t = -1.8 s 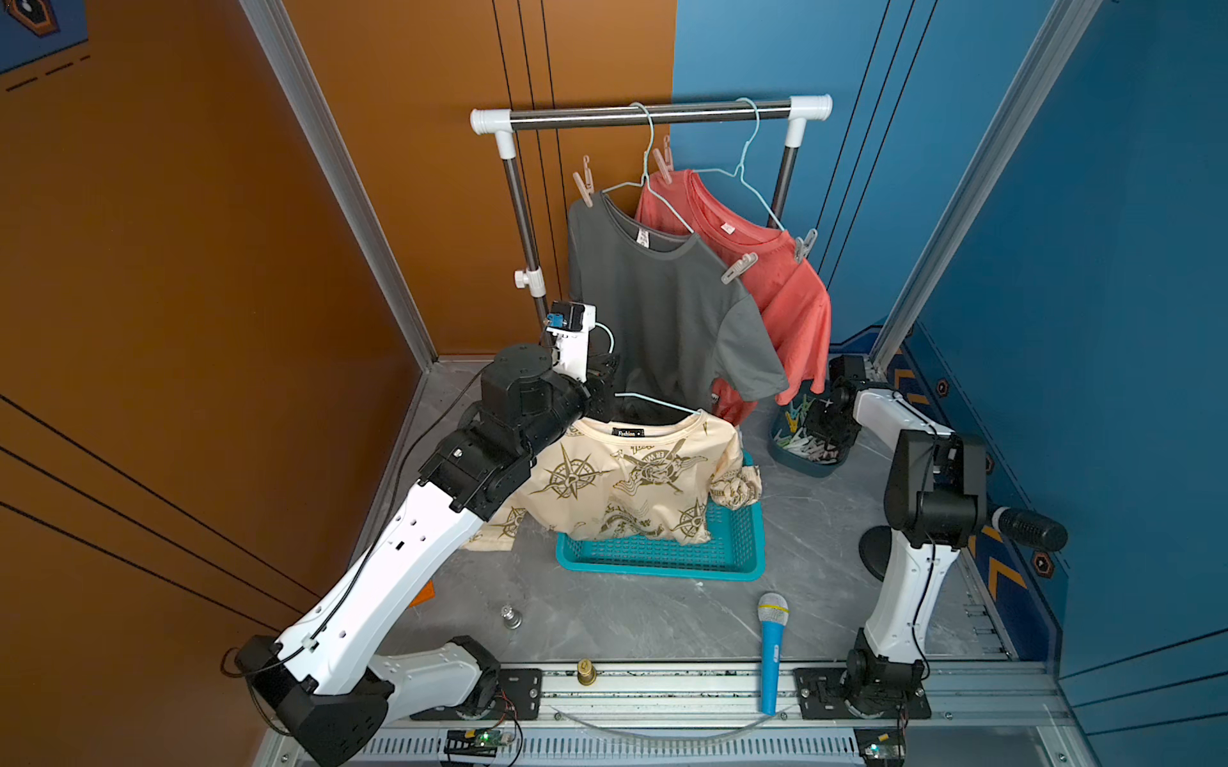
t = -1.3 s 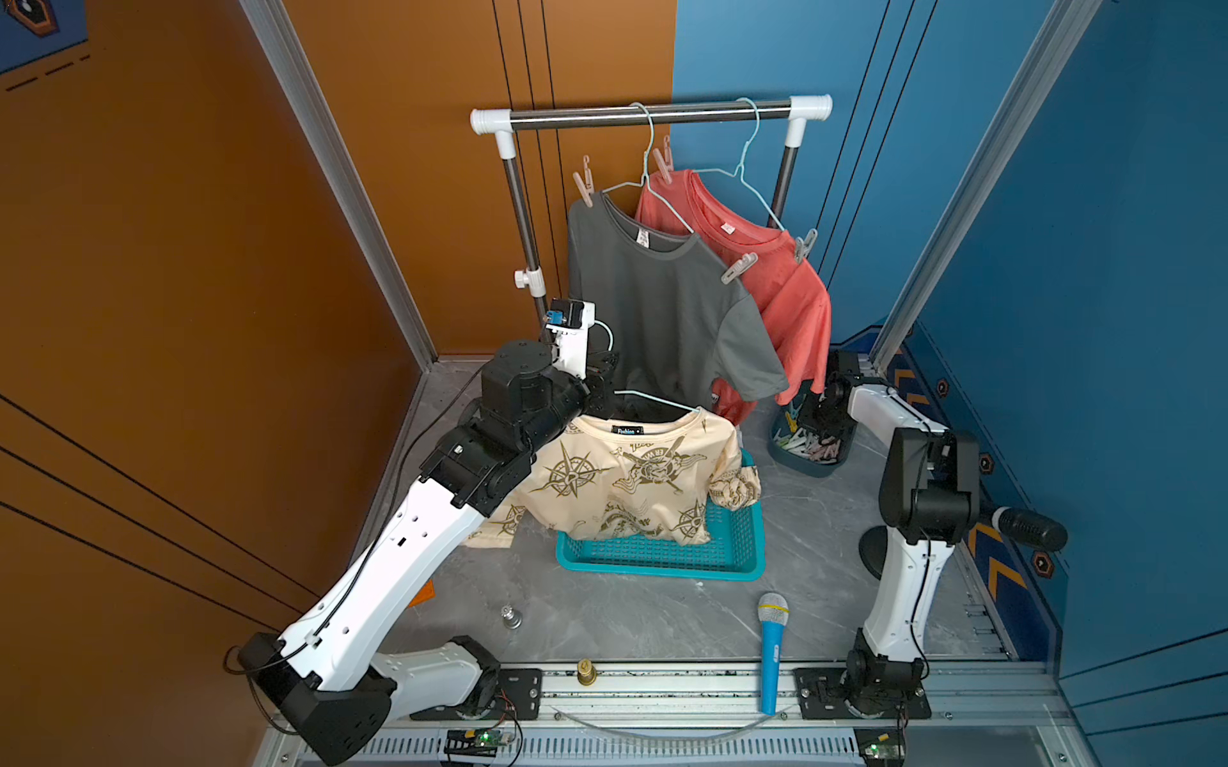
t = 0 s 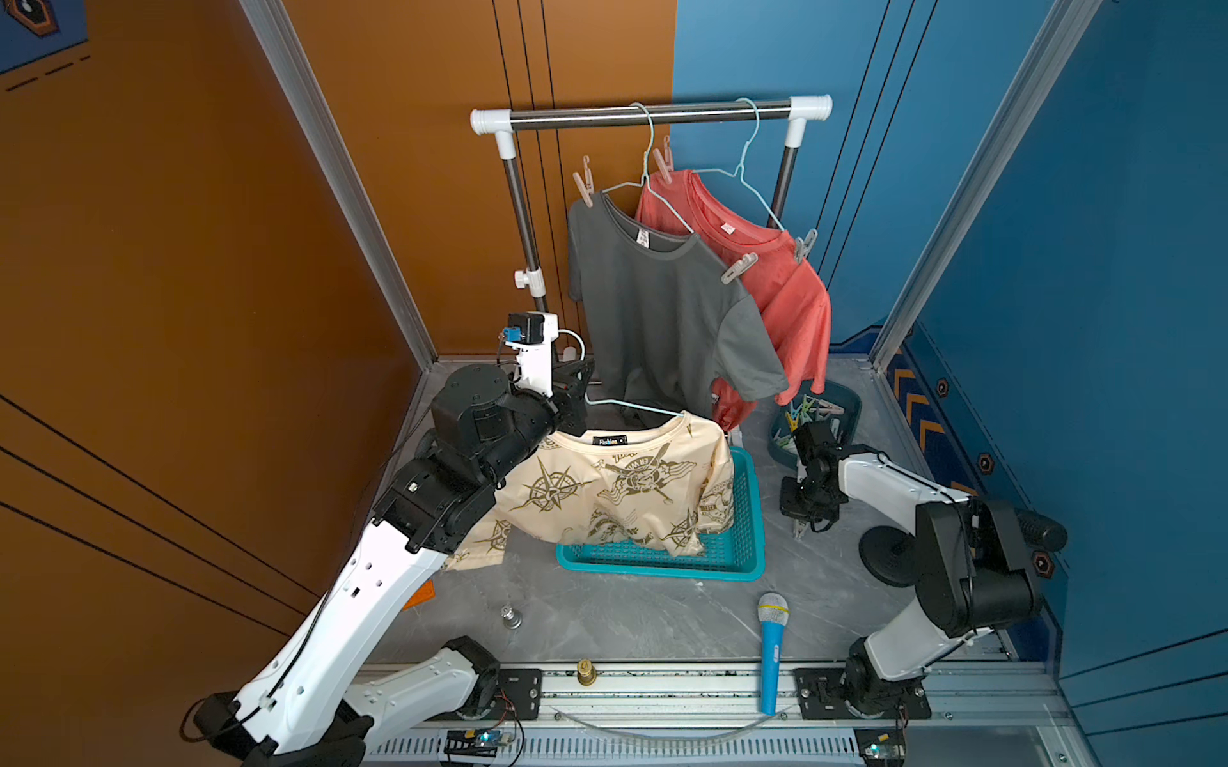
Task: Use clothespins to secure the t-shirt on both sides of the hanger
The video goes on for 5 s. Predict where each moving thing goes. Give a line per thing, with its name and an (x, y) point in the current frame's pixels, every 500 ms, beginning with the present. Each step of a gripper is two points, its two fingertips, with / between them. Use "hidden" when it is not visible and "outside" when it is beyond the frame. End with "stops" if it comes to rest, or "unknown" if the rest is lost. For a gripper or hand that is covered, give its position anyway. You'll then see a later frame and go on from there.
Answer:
robot's right gripper: (791, 514)/(797, 515) (788, 499)/(816, 507) (797, 516)/(834, 537) (784, 519)/(812, 536) (775, 512)/(805, 527) (778, 514)/(809, 528) (770, 507)/(798, 519) stops

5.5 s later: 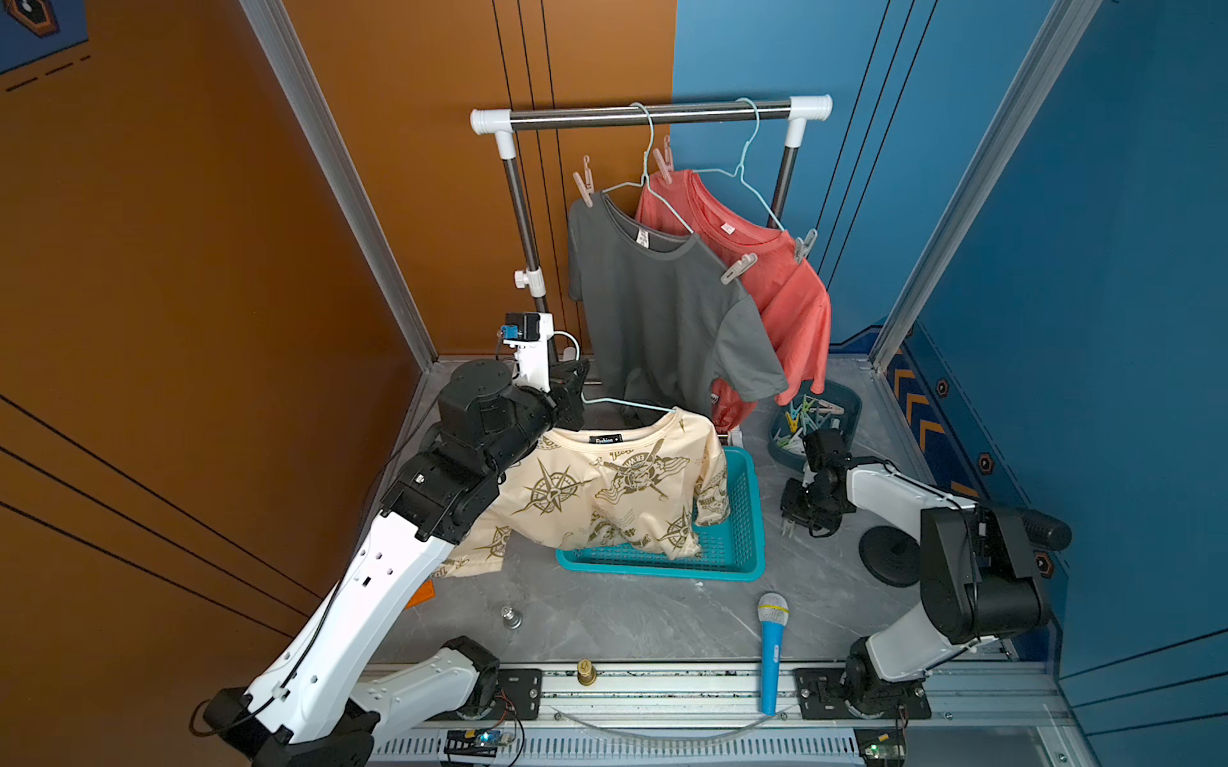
beige printed t-shirt: (589, 489) (597, 482) (605, 474) (613, 465) (620, 452) (638, 472) (638, 474) (632, 475) (626, 476) (628, 468) (631, 460)
pale mint wire hanger: (585, 405) (590, 398) (595, 391) (599, 383) (606, 366) (639, 380) (645, 379) (642, 376) (639, 374) stops
gray clothespin: (789, 523) (793, 503) (798, 482) (799, 458) (762, 415) (647, 410) (626, 410) (611, 413) (597, 416) (624, 410) (652, 403)
robot's left gripper: (585, 363)/(587, 363) (584, 363)/(586, 363) (590, 364)/(592, 364) (593, 330)/(594, 331) (594, 313)/(596, 313) (649, 335)/(650, 335) (664, 337)/(666, 338) (657, 330)/(659, 331) (654, 325)/(656, 326) (656, 324)/(658, 324) (633, 309)/(635, 310)
robot's right gripper: (784, 516)/(795, 520) (791, 491)/(798, 495) (805, 460)/(811, 462) (804, 452)/(809, 454) (764, 408)/(769, 408) (643, 407)/(648, 405) (621, 408)/(626, 406) (600, 405)/(605, 404) (597, 406)/(602, 405) (647, 411)/(652, 410) (705, 417)/(710, 416)

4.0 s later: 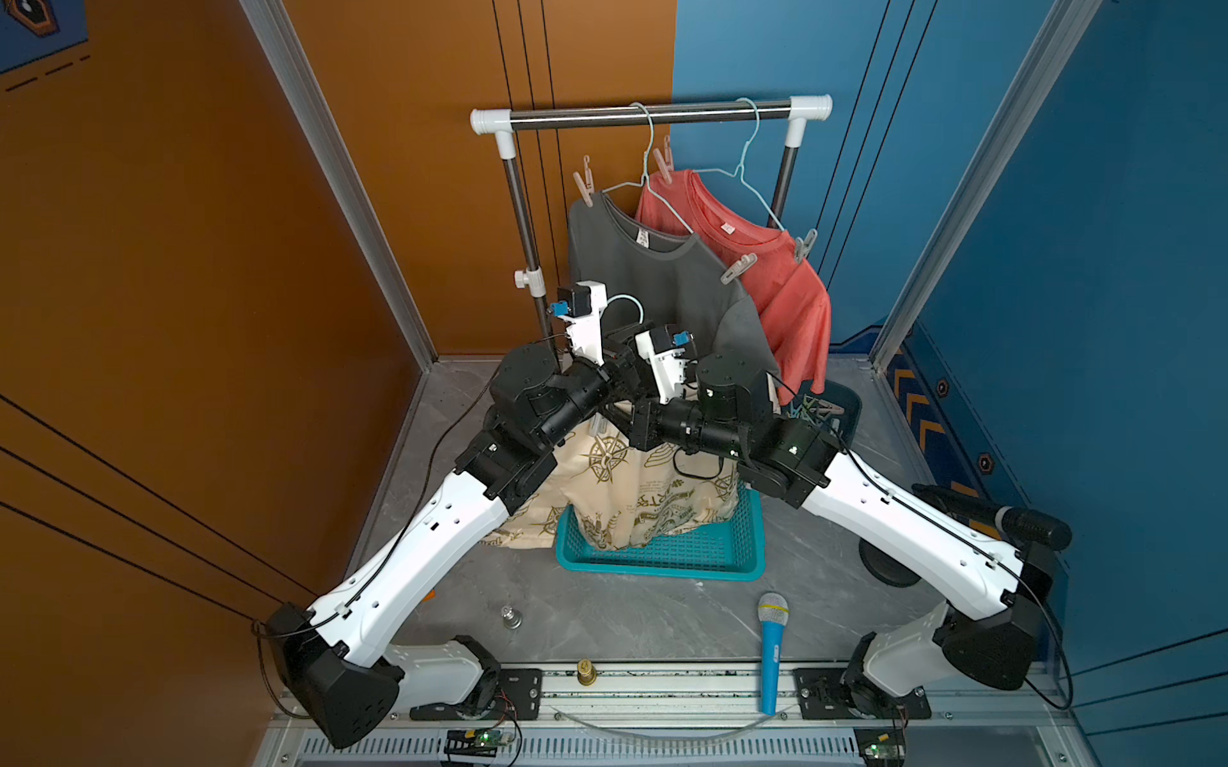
beige printed t-shirt: (626, 476) (628, 468) (631, 460) (633, 453) (627, 463) (622, 472) (624, 470) (627, 468) (622, 458) (611, 438) (608, 448)
pale mint wire hanger: (639, 374) (639, 369) (639, 365) (639, 360) (645, 364) (649, 365) (649, 362) (649, 359) (637, 355) (606, 349) (597, 357)
gray clothespin: (597, 416) (624, 410) (652, 403) (679, 397) (640, 403) (607, 406) (606, 406) (606, 408) (636, 402) (718, 374) (756, 324)
robot's left gripper: (654, 325)/(656, 326) (656, 324)/(658, 324) (633, 309)/(635, 310) (643, 313)/(645, 314) (669, 323)/(671, 324) (665, 319)/(668, 320) (666, 312)/(669, 314) (670, 312)/(672, 313) (657, 309)/(659, 310) (600, 293)/(603, 294) (587, 302)/(589, 303)
robot's right gripper: (597, 406)/(602, 405) (647, 411)/(652, 410) (705, 417)/(710, 416) (682, 390)/(686, 390) (627, 397)/(632, 398) (604, 397)/(609, 397) (613, 393)/(618, 393) (613, 394)/(618, 394) (621, 400)/(626, 400) (739, 365)/(744, 365) (748, 318)/(750, 315)

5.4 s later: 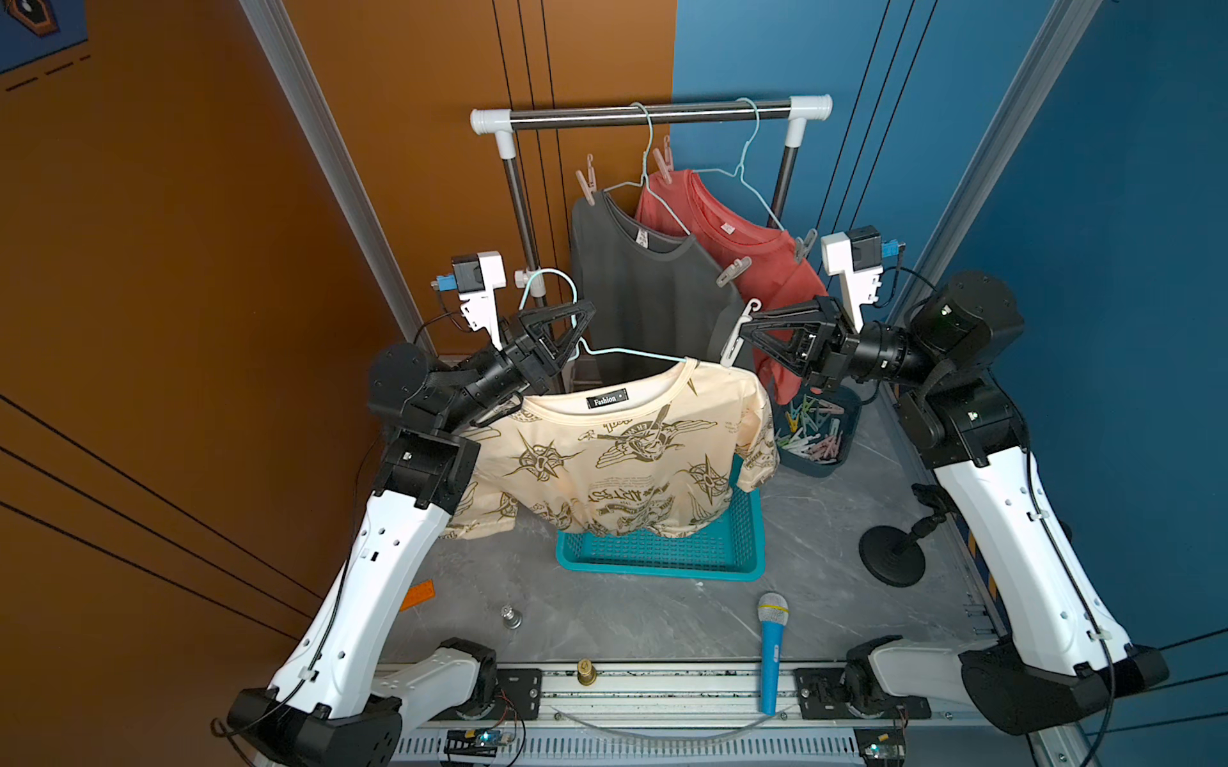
beige printed t-shirt: (612, 451) (615, 454) (614, 454) (620, 453) (620, 454) (576, 454) (563, 470) (574, 476) stops
pale mint wire hanger: (599, 360) (600, 362) (599, 360) (601, 355) (602, 357) (556, 358) (564, 373) (583, 374) stops
gray clothespin: (739, 334) (732, 345) (731, 360) (739, 353) (741, 360) (682, 324) (666, 341) (675, 355) (675, 358) stops
robot's left gripper: (591, 305)/(592, 306) (592, 306)/(593, 307) (589, 303)/(590, 305) (593, 299)/(594, 300) (595, 301)/(595, 302) (549, 299)/(551, 300) (553, 323)/(555, 323) (579, 328)/(581, 329) (580, 329)/(582, 330) (583, 335)/(585, 335) (589, 337)/(591, 337)
robot's right gripper: (741, 328)/(741, 324) (734, 341)/(734, 337) (734, 355)/(733, 352) (747, 378)/(745, 356) (740, 397)/(739, 383) (768, 403)/(784, 396) (815, 447)/(827, 449) (827, 443)/(845, 449) (818, 423)/(836, 431) (798, 430)/(814, 436) (800, 423)/(808, 426)

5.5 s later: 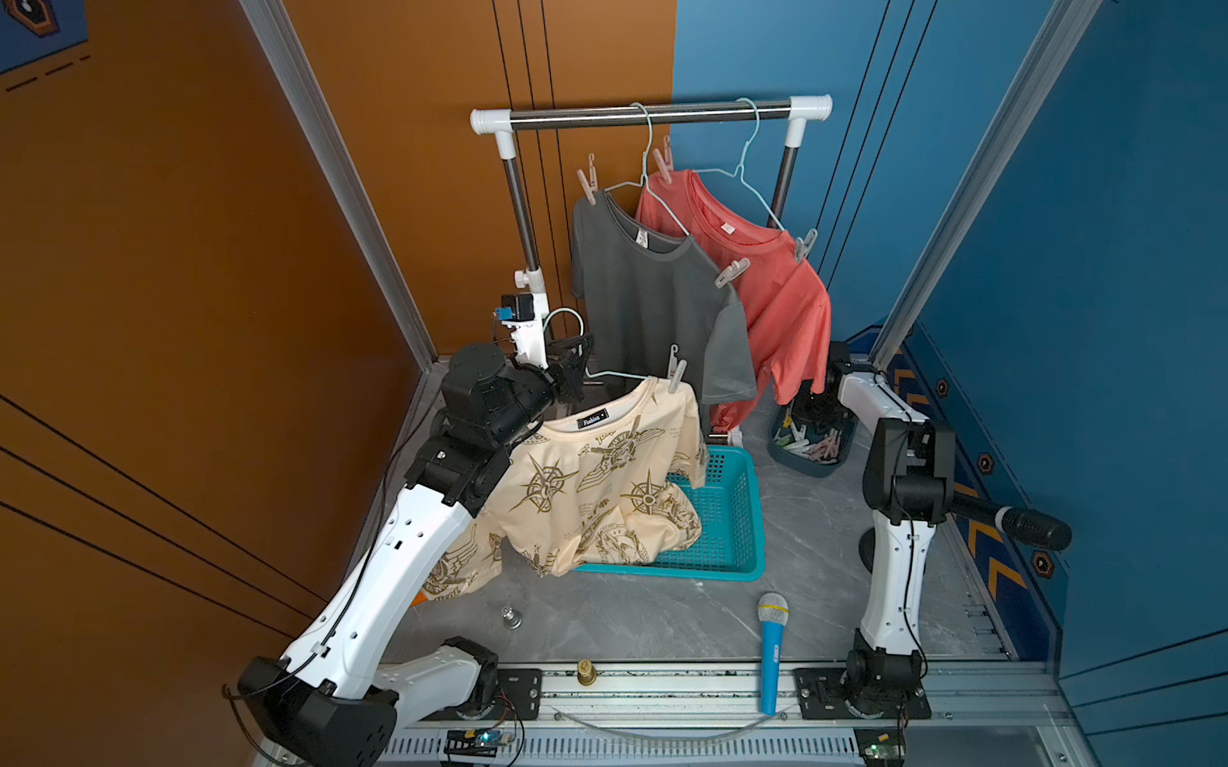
white clothespin: (812, 443) (812, 443) (812, 443) (812, 443) (809, 437) (808, 434) (809, 436) (810, 437) (811, 442) (796, 485) (789, 496)
robot's right gripper: (803, 421)/(806, 422) (811, 406)/(814, 407) (808, 419)/(811, 420) (799, 432)/(809, 437) (800, 439)/(803, 440) (813, 411)/(815, 412) (814, 421)/(818, 422) (813, 431)/(814, 432) (816, 428)/(818, 429) (804, 478)/(805, 478) (783, 486)/(797, 490)

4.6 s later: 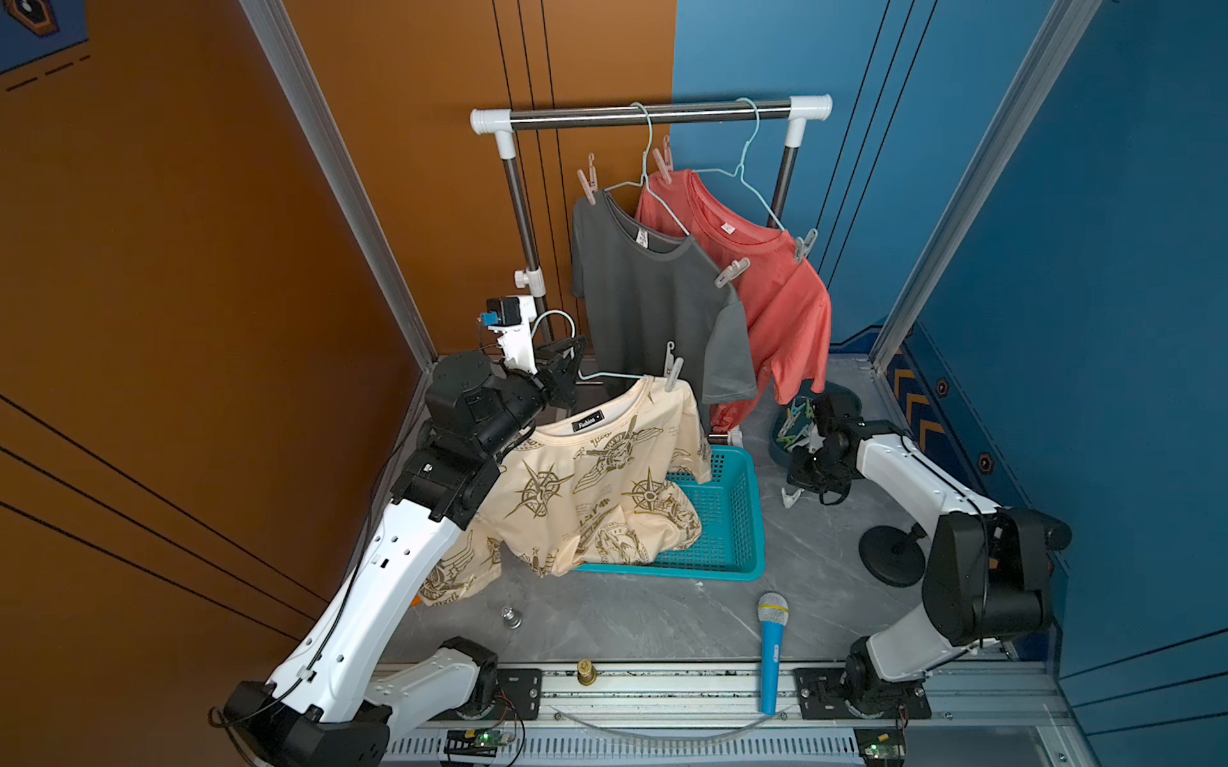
beige printed t-shirt: (572, 483) (572, 483) (572, 483) (572, 483) (574, 484) (581, 488) (599, 494) (629, 496) (659, 485) stops
pale mint wire hanger: (585, 383) (585, 383) (585, 383) (585, 383) (580, 386) (572, 393) (589, 401) (630, 398) (662, 386) (664, 379) (665, 373)
gray clothespin: (672, 368) (672, 368) (672, 368) (672, 368) (664, 365) (648, 358) (647, 355) (648, 344) (652, 324) (653, 314) (656, 311)
white clothespin: (792, 495) (788, 496) (783, 498) (781, 499) (779, 498) (778, 495) (769, 485) (733, 461) (693, 457) (695, 449) (694, 446)
robot's left gripper: (582, 339)/(585, 340) (582, 340)/(585, 340) (582, 339)/(586, 340) (582, 339)/(586, 339) (582, 339)/(585, 339) (551, 345)/(554, 345) (581, 356)/(584, 355) (606, 346)/(608, 345) (630, 323)/(632, 322) (627, 315)/(629, 313) (630, 313)/(632, 311)
robot's right gripper: (798, 484)/(799, 484) (780, 479)/(798, 484) (776, 478)/(802, 483) (771, 496)/(793, 500) (771, 489)/(781, 491) (777, 484)/(786, 486) (771, 474)/(780, 474) (731, 456)/(740, 453) (678, 458)/(689, 453) (687, 453)/(698, 449) (683, 447)/(694, 443)

